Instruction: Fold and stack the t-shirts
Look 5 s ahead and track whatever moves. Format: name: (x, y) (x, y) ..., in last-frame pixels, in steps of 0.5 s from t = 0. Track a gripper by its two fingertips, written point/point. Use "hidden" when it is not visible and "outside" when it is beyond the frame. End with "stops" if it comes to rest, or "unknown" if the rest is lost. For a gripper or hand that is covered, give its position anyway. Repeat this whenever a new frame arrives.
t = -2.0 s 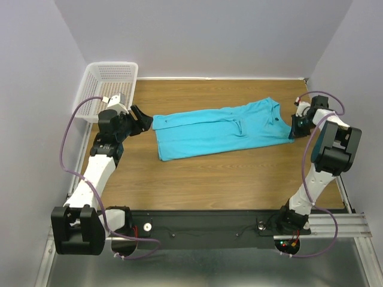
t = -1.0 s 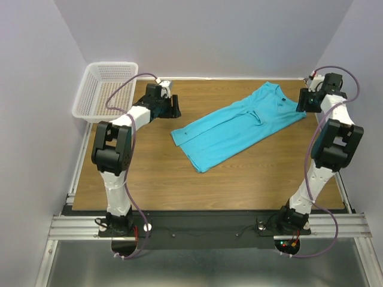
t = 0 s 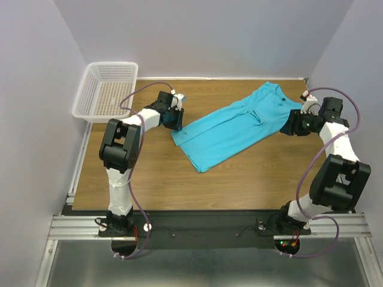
turquoise t-shirt: (236, 127) (237, 136) (233, 153) (233, 153) (233, 153) (233, 153) (233, 153) (233, 153) (226, 149) (210, 145) (205, 143)
left gripper: (181, 129)/(183, 110) (181, 156)/(183, 152) (189, 187)/(189, 183) (203, 138)/(198, 121) (223, 111)/(217, 90) (227, 109)/(219, 88) (229, 111)/(220, 91) (229, 113)/(224, 103) (218, 111)/(217, 108) (186, 112)/(184, 108) (180, 105)/(171, 86)
right gripper: (280, 131)/(291, 110) (279, 130)/(291, 109) (277, 133)/(290, 112) (276, 132)/(289, 112) (276, 132)/(289, 112) (275, 134)/(288, 114) (275, 134)/(288, 113) (276, 133)/(289, 113) (276, 133)/(289, 113) (276, 133)/(289, 113) (262, 141)/(274, 120)

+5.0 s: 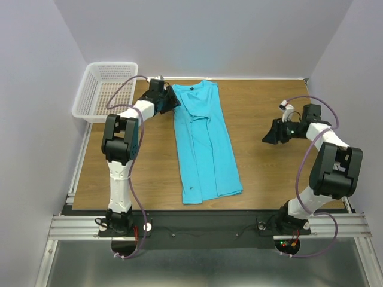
turquoise t-shirt: (205, 143) (205, 143) (205, 143) (205, 143) (205, 143) (205, 143) (204, 143) (204, 144) (203, 142) (202, 133) (203, 129)
left gripper: (180, 105)/(171, 86) (173, 123)/(160, 106) (184, 172)/(168, 149) (190, 196)/(179, 171) (190, 201)/(182, 182) (190, 203)/(186, 195) (192, 204)/(188, 197) (194, 203)/(191, 199) (196, 198)/(194, 195) (189, 175)/(187, 173) (187, 149)/(186, 146)
right gripper: (262, 141)/(274, 120) (249, 164)/(249, 150) (244, 189)/(243, 177) (242, 192)/(241, 182) (242, 193)/(241, 183) (243, 194)/(241, 184) (241, 197)/(239, 188) (239, 193)/(237, 189) (236, 185)/(235, 182) (233, 170)/(232, 167) (231, 152)/(231, 149)

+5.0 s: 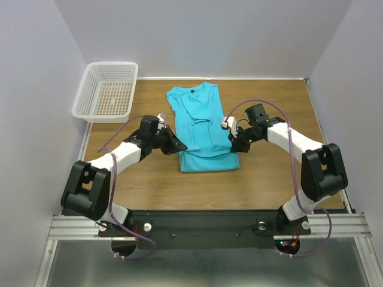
turquoise t-shirt: (203, 129) (202, 126) (202, 123) stops
left gripper: (187, 149)/(186, 146) (185, 140)/(184, 138) (184, 126)/(183, 123) (181, 122)/(180, 120) (181, 119)/(180, 117) (174, 106)/(159, 85) (181, 117)/(166, 96) (181, 120)/(170, 100) (180, 117)/(169, 96) (174, 127)/(159, 109) (179, 156)/(162, 136)
right gripper: (231, 152)/(231, 149) (226, 139)/(226, 137) (224, 127)/(225, 125) (222, 123)/(222, 121) (221, 120)/(221, 117) (225, 111)/(220, 93) (221, 118)/(219, 102) (224, 115)/(220, 99) (224, 116)/(220, 99) (232, 144)/(230, 134) (233, 153)/(233, 143)

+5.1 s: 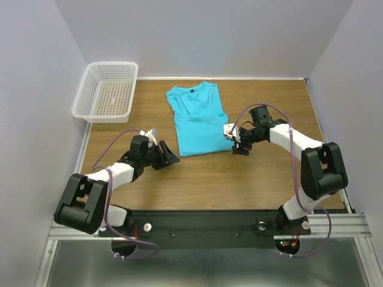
turquoise t-shirt: (202, 120) (202, 120) (202, 120) (202, 120) (202, 120) (202, 121) (203, 125) (205, 136) (205, 140) (205, 139) (204, 138)
left gripper: (180, 160)/(163, 141) (185, 156)/(169, 136) (184, 154)/(174, 142) (183, 155)/(181, 151) (184, 155)/(182, 152) (184, 156)/(183, 153) (185, 157)/(184, 154) (182, 164)/(181, 162) (182, 155)/(181, 153) (176, 139)/(175, 136) (176, 129)/(175, 126)
right gripper: (233, 154)/(233, 143) (233, 155)/(233, 144) (234, 157)/(232, 147) (234, 156)/(232, 147) (235, 155)/(233, 147) (235, 152)/(234, 148) (238, 153)/(237, 150) (240, 156)/(241, 153) (240, 146)/(241, 144) (234, 130)/(236, 128) (230, 120)/(231, 117)

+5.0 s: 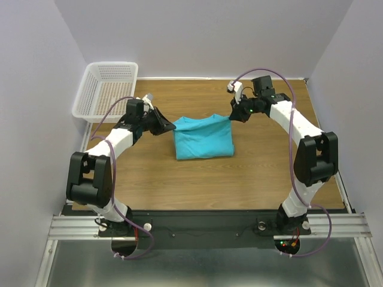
left gripper: (176, 128)/(175, 126) (176, 124)/(175, 122) (177, 122)/(175, 120) (178, 117)/(173, 111) (178, 113)/(163, 93) (184, 127)/(170, 106) (188, 123)/(175, 103) (192, 115)/(179, 95) (195, 115)/(182, 95) (192, 111)/(180, 92) (190, 105)/(177, 86)
right gripper: (229, 119)/(230, 117) (228, 119)/(229, 117) (229, 118)/(230, 116) (230, 117)/(231, 115) (231, 118)/(231, 115) (233, 117)/(231, 108) (228, 125)/(229, 106) (222, 140)/(228, 119) (223, 149)/(227, 127) stops

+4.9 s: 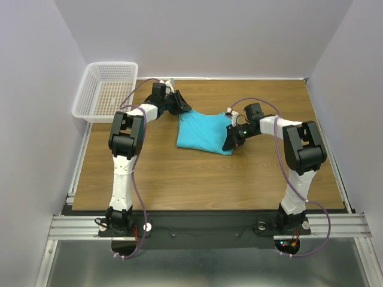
turquoise t-shirt: (205, 132) (207, 132) (207, 132) (207, 132) (209, 132) (209, 132) (209, 132) (210, 131) (215, 131) (256, 122) (281, 114)
left gripper: (191, 109)/(178, 90) (188, 106)/(175, 87) (194, 130)/(180, 110) (193, 143)/(179, 123) (189, 130)/(172, 113) (163, 136)/(168, 117) (157, 150)/(161, 132) stops
right gripper: (223, 150)/(227, 127) (225, 137)/(230, 114) (226, 124)/(232, 102) (226, 121)/(234, 99) (233, 112)/(240, 89) (236, 120)/(243, 97) (232, 132)/(238, 109) (229, 133)/(236, 111) (236, 133)/(243, 117) (277, 123)/(282, 112) (301, 113)/(304, 102)

